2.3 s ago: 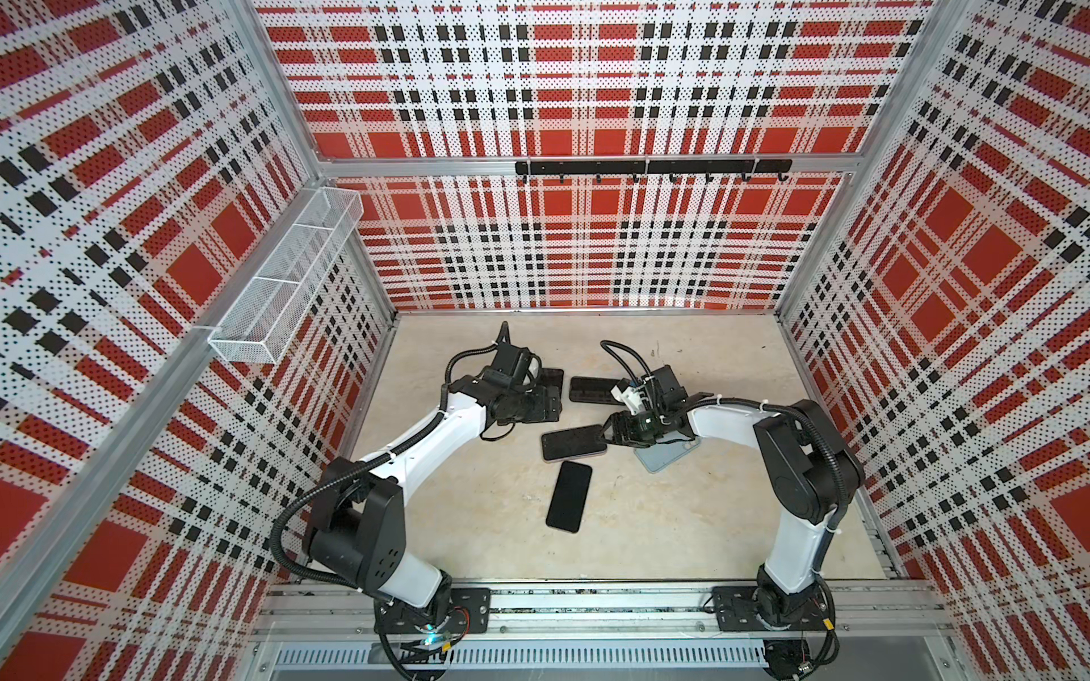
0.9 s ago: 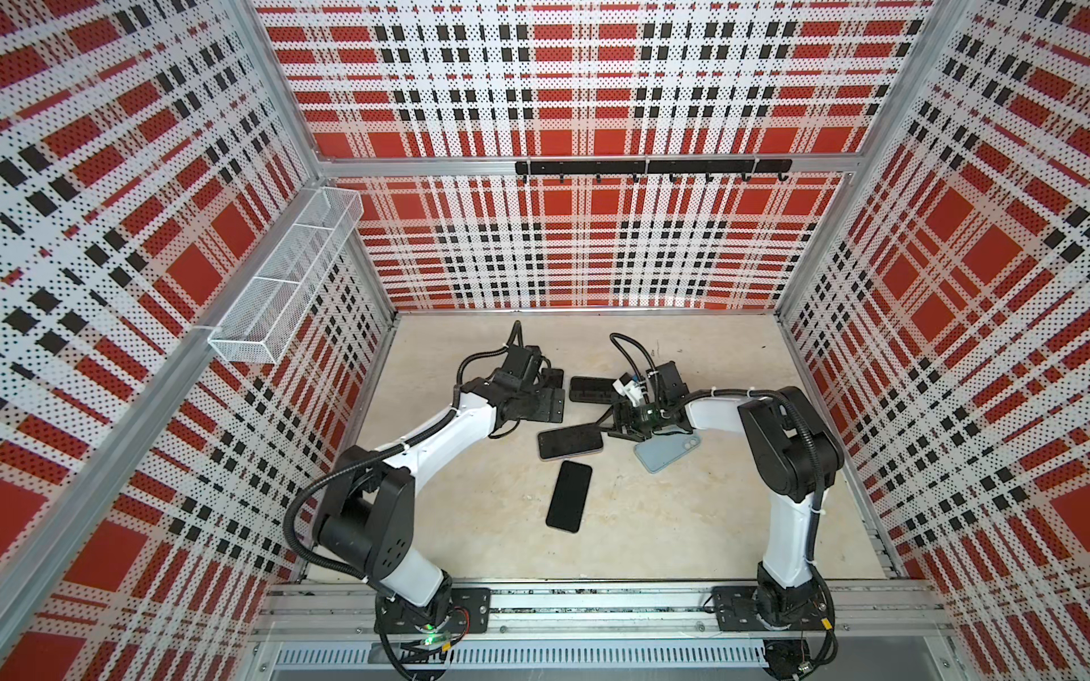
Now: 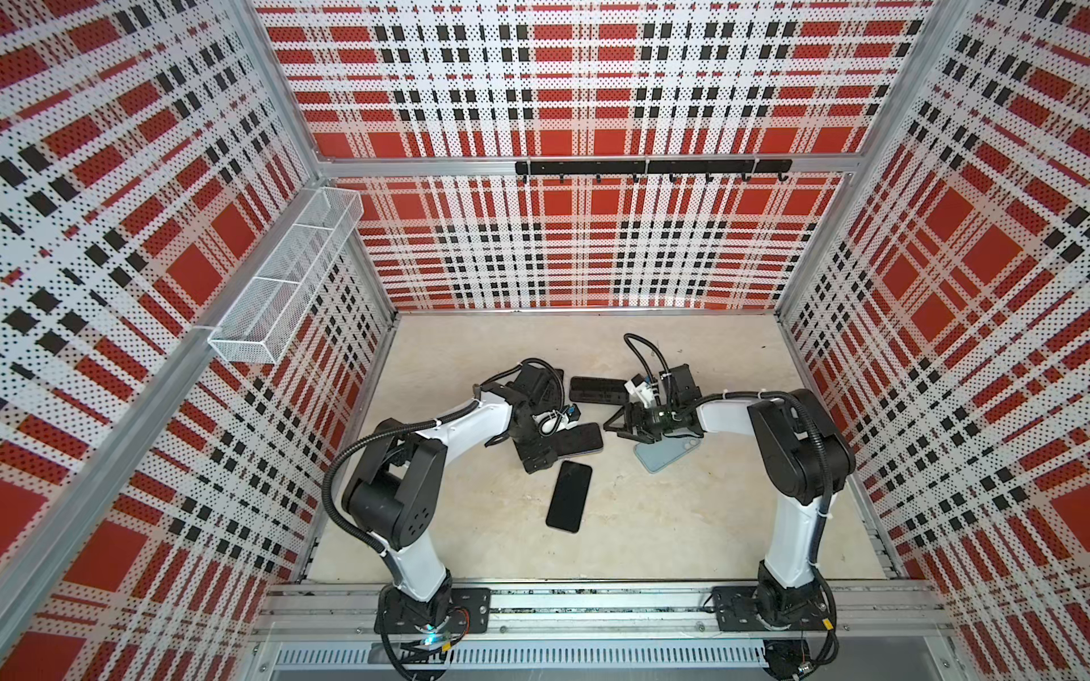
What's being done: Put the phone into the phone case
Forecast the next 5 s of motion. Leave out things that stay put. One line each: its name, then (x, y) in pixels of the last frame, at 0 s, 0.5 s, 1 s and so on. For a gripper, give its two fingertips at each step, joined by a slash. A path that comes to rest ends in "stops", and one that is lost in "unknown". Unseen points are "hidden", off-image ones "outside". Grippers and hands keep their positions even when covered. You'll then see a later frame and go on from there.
black phone: (571, 441) (571, 441) (573, 441) (578, 441) (582, 440) (582, 438) (589, 431) (599, 404) stops
robot's left gripper: (535, 431)/(548, 467) (530, 420)/(555, 441) (525, 442)/(553, 429) (548, 438)/(571, 421) (552, 438)/(574, 421) (553, 438)/(574, 420) (557, 430)/(578, 412) (577, 401)/(588, 394) (595, 393)/(595, 392) stops
robot's right gripper: (605, 427)/(618, 434) (605, 427)/(618, 434) (597, 429)/(611, 436) (588, 432)/(600, 438) (592, 435)/(601, 440) (596, 430)/(598, 431) (600, 426)/(602, 427) (613, 396)/(615, 397) (614, 392)/(615, 393) (621, 383)/(622, 384) (629, 368)/(630, 369)

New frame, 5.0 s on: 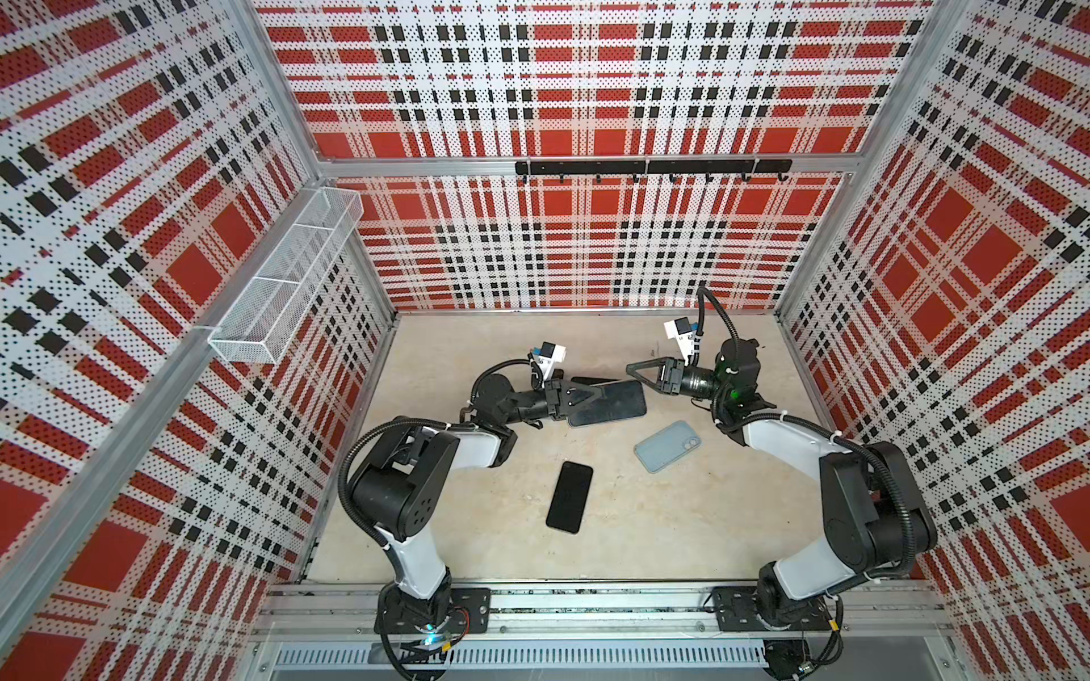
black phone: (606, 402) (608, 400) (608, 400) (606, 392) (605, 385) (602, 382) (600, 381) (605, 383) (614, 390) (615, 387) (614, 370)
robot's left gripper: (601, 393)/(601, 393) (602, 390)/(603, 389) (603, 390)/(603, 389) (604, 390)/(604, 389) (600, 377)/(600, 376) (600, 373)/(600, 372) (597, 371)/(597, 370) (610, 380)/(610, 380) (613, 382)/(613, 381) (612, 382)/(612, 381) (604, 363)/(604, 362)
robot's right gripper: (629, 368)/(630, 369) (630, 376)/(632, 377) (631, 377)/(631, 377) (634, 381)/(637, 381) (646, 384)/(646, 384) (640, 386)/(639, 386) (629, 384)/(630, 384) (629, 385)/(633, 384) (629, 368)/(629, 368) (630, 368)/(631, 367) (664, 368)/(669, 368)

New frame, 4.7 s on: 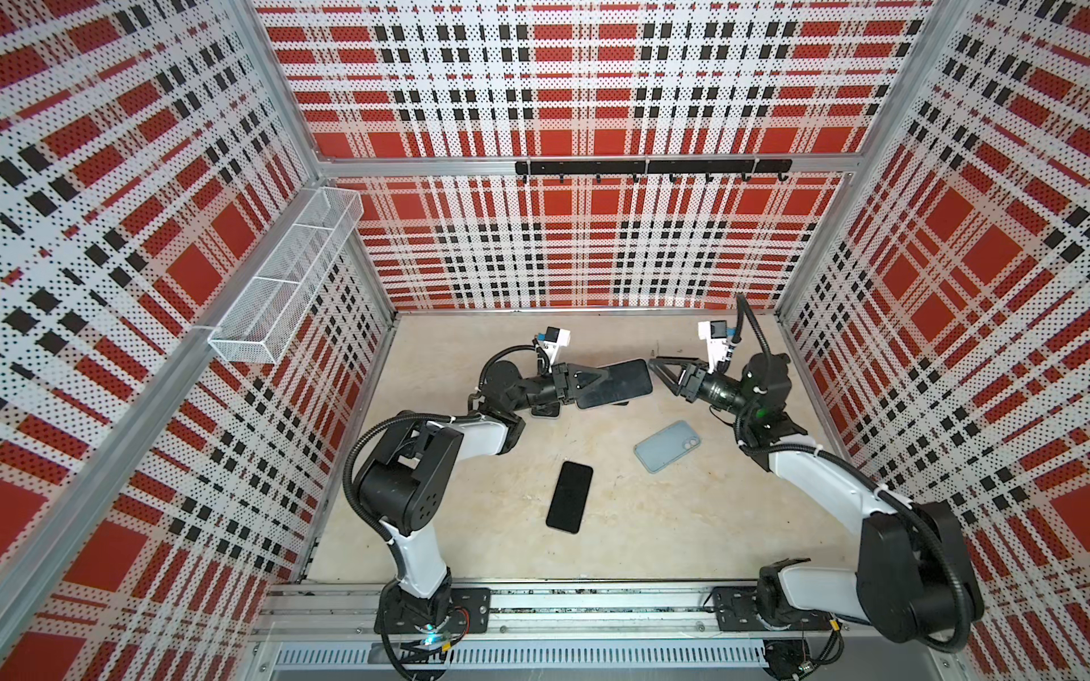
black phone: (613, 383) (616, 366) (622, 364) (625, 362) (623, 358) (616, 386) (608, 414) (604, 424) stops
robot's left gripper: (607, 375)/(608, 374) (609, 358)/(610, 357) (612, 358)/(613, 357) (614, 355)/(615, 354) (610, 356)/(616, 353) (539, 353)/(572, 356) (500, 381)/(539, 385) (501, 386)/(541, 391) (500, 387)/(542, 391) (491, 384)/(535, 387) (486, 387)/(528, 389)
robot's right gripper: (647, 362)/(653, 360) (659, 371)/(661, 373) (643, 370)/(642, 372) (633, 361)/(632, 362) (633, 357)/(633, 357) (645, 357)/(646, 357) (617, 412)/(618, 413) (608, 417)/(610, 417) (610, 421)/(612, 422) (613, 424)/(620, 427) (642, 393)/(656, 395)

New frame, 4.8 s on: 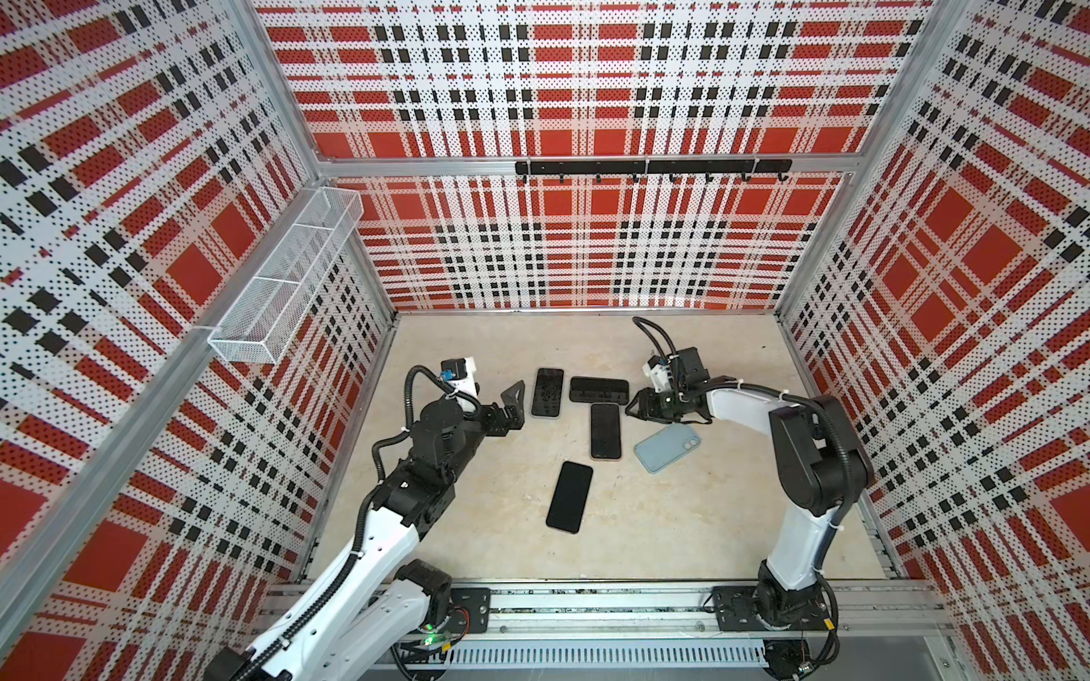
black phone: (569, 495) (569, 495) (569, 495) (569, 495) (568, 495) (564, 495) (562, 495) (562, 495) (558, 492) (559, 486) (610, 450)
robot's left gripper: (480, 385)/(522, 385) (510, 403)/(555, 413) (547, 485)/(588, 505) (555, 502)/(586, 518) (553, 499)/(580, 513) (528, 503)/(560, 516) (509, 514)/(545, 500) (534, 524)/(561, 501) (528, 516)/(552, 492) stops
robot's right gripper: (626, 413)/(638, 415) (675, 369)/(697, 369) (692, 409)/(719, 414) (691, 409)/(718, 414) (674, 415)/(694, 417) (615, 437)/(632, 435) (584, 465)/(601, 462) (570, 473)/(586, 470) (571, 477)/(581, 476) (565, 471)/(569, 471) (567, 472)/(568, 472)

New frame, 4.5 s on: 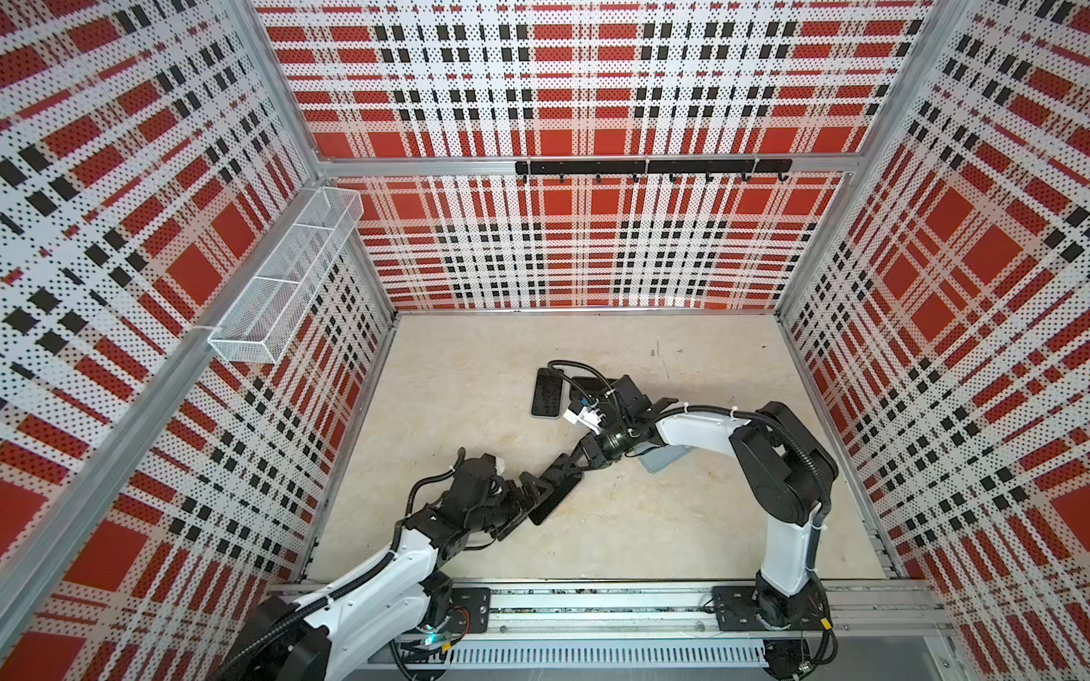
black phone: (555, 489) (606, 453) (657, 417) (701, 389) (715, 395) (729, 400) (737, 403) (700, 405) (657, 441) (632, 460) (606, 478)
light blue phone case: (666, 446) (666, 446) (666, 446) (666, 447) (670, 450) (673, 454) (657, 470) (596, 516) (596, 494) stops
robot's left gripper: (525, 514)/(550, 491) (524, 512)/(550, 490) (515, 464)/(548, 452) (602, 453)/(634, 454) (636, 456)/(654, 452) (641, 470)/(647, 468) (628, 476)/(628, 476) (559, 523)/(559, 523) (560, 506)/(560, 506) (536, 463)/(573, 453) (548, 503)/(579, 486)
robot's right gripper: (565, 471)/(569, 470) (567, 472)/(568, 472) (611, 425)/(613, 425) (721, 392)/(723, 393) (745, 408)/(748, 408) (744, 404)/(747, 404) (745, 402)/(748, 403) (719, 404)/(722, 404) (680, 437)/(682, 437) (652, 452)/(654, 452) (627, 471)/(629, 472)

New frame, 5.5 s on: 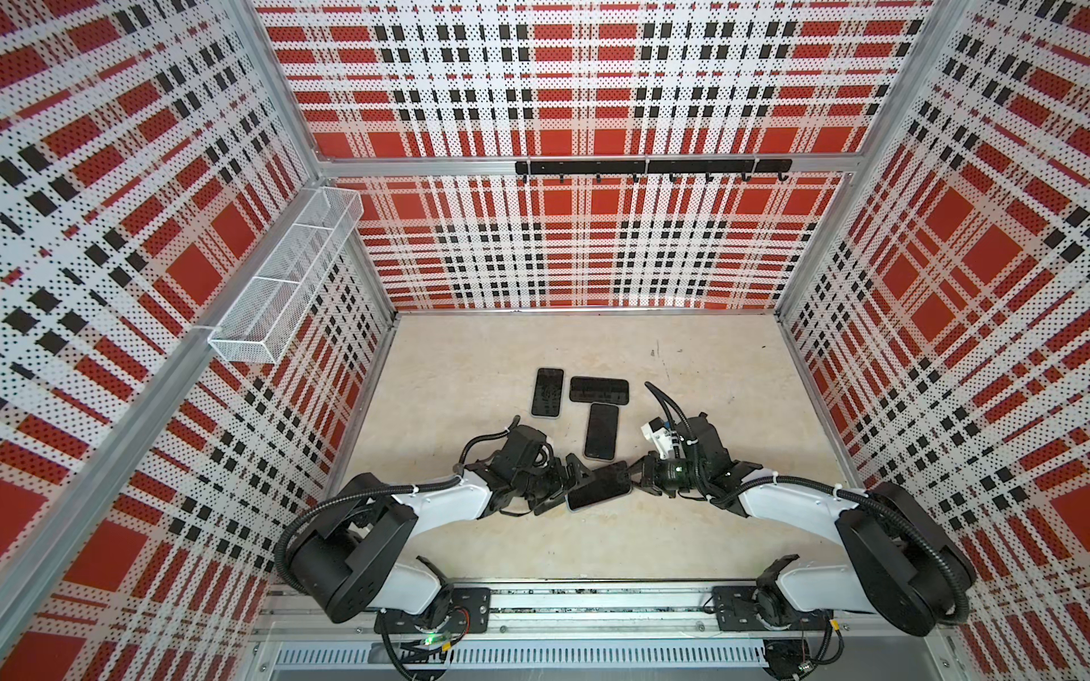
robot's left gripper: (566, 499)/(594, 479) (562, 494)/(589, 473) (562, 492)/(591, 472) (561, 485)/(592, 467) (568, 473)/(599, 460) stops
robot's right gripper: (619, 478)/(621, 479) (614, 477)/(616, 478) (615, 475)/(616, 476) (614, 471)/(615, 472) (623, 482)/(633, 484) (636, 474)/(650, 475) (635, 482)/(637, 482) (633, 475)/(634, 475) (623, 475)/(627, 475) (627, 479)/(646, 478) (637, 511)/(651, 514)

